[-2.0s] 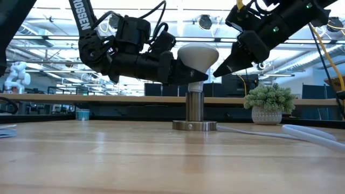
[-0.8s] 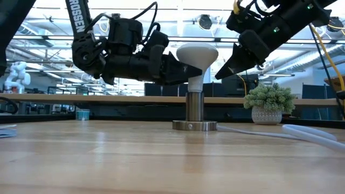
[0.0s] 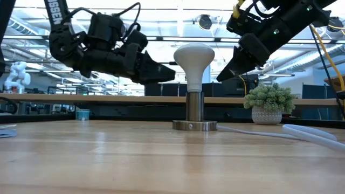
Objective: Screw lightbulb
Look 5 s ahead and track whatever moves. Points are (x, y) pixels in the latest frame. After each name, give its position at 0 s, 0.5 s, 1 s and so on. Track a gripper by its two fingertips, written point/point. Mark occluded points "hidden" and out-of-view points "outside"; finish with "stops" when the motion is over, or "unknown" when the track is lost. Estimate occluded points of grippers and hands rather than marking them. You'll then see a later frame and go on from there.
robot's left gripper: (176, 78)/(175, 73) (176, 79)/(176, 70) (169, 95)/(170, 89) (171, 92)/(171, 91) (174, 85)/(174, 85) (173, 94)/(173, 94) (185, 83)/(185, 83) (184, 84)/(184, 84) (183, 87)/(183, 87) stops
robot's right gripper: (217, 80)/(219, 80) (230, 93)/(232, 94) (235, 76)/(234, 77) (231, 84)/(231, 84) (230, 85)/(230, 85) (210, 91)/(210, 91) (199, 82)/(199, 82) (199, 88)/(199, 88) (203, 91)/(203, 91) (200, 88)/(200, 88) (204, 90)/(204, 90)

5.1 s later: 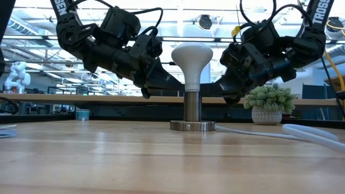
robot's left gripper: (182, 87)/(182, 87) (184, 85)/(184, 85) (180, 92)/(180, 92) (184, 83)/(184, 83) (183, 86)/(183, 86) (173, 105)/(173, 105) (154, 103)/(154, 103) (142, 89)/(142, 89) (134, 90)/(134, 90) (130, 87)/(130, 87) (129, 87)/(129, 87)
robot's right gripper: (205, 93)/(205, 93) (198, 85)/(198, 85) (201, 86)/(201, 86) (196, 85)/(196, 85) (199, 81)/(199, 81) (207, 98)/(207, 98) (232, 104)/(232, 104) (254, 83)/(254, 83) (260, 94)/(260, 94) stops

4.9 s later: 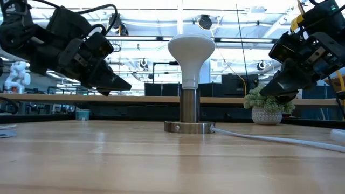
robot's left gripper: (130, 87)/(130, 87) (129, 90)/(129, 90) (129, 87)/(129, 87) (137, 63)/(137, 63) (141, 63)/(141, 63) (150, 71)/(150, 71) (173, 89)/(173, 89) (175, 87)/(175, 87) (181, 77)/(181, 77) (183, 75)/(183, 75) (183, 73)/(183, 73)
robot's right gripper: (260, 94)/(260, 94) (260, 94)/(260, 94) (260, 94)/(260, 94) (260, 94)/(260, 94) (259, 92)/(259, 92) (246, 63)/(246, 63) (214, 79)/(214, 79) (198, 82)/(198, 82) (195, 80)/(195, 80) (195, 82)/(195, 82) (195, 85)/(195, 85)

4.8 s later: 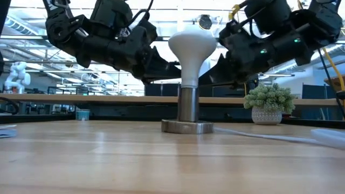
white light bulb: (191, 60) (195, 57) (195, 57) (195, 57) (195, 57) (195, 57) (195, 57) (194, 58) (193, 58) (193, 56) (193, 49)
metal lamp base with white cord: (188, 113) (194, 114) (194, 114) (194, 114) (194, 114) (194, 114) (193, 114) (193, 114) (194, 114) (198, 113) (200, 113)
robot's left gripper: (183, 75)/(183, 75) (180, 80)/(180, 80) (173, 95)/(173, 95) (163, 102)/(163, 102) (164, 116)/(164, 116) (168, 107)/(168, 107) (168, 107)/(168, 107) (167, 120)/(167, 120) (179, 127)/(179, 127) (179, 140)/(179, 140) (178, 141)/(178, 141)
robot's right gripper: (195, 84)/(195, 84) (212, 98)/(212, 98) (253, 92)/(253, 92) (234, 78)/(234, 78) (220, 84)/(220, 84) (206, 75)/(215, 80) (183, 75)/(198, 82) (185, 79)/(193, 82) (184, 80)/(193, 83) (187, 76)/(193, 77) (193, 76)/(194, 77)

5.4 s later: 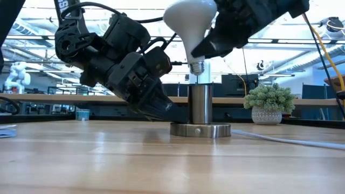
white light bulb: (192, 32) (241, 73) (256, 105) (260, 112) stops
robot's left gripper: (176, 142)/(176, 142) (178, 138)/(178, 138) (184, 131)/(184, 130) (186, 127)/(186, 127) (180, 107)/(180, 107) (127, 72)/(127, 72) (105, 58)/(105, 58) (88, 44)/(88, 44) (91, 53)/(91, 53) (95, 56)/(95, 56) (95, 56)/(95, 56)
robot's right gripper: (193, 55)/(191, 59) (247, 88)/(250, 90) (268, 120)/(274, 122) (265, 117)/(273, 119) (253, 67)/(260, 74) (284, 56)/(282, 59) (295, 66)/(294, 68) (296, 87)/(298, 91) (296, 84)/(297, 88) (293, 81)/(294, 85) (286, 62)/(287, 66)

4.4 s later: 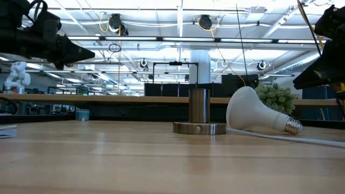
robot's right gripper: (295, 82)/(296, 87) (288, 63)/(289, 67) (264, 68)/(265, 76) (245, 45)/(244, 52) (268, 65)/(263, 72) (279, 67)/(268, 75) stops

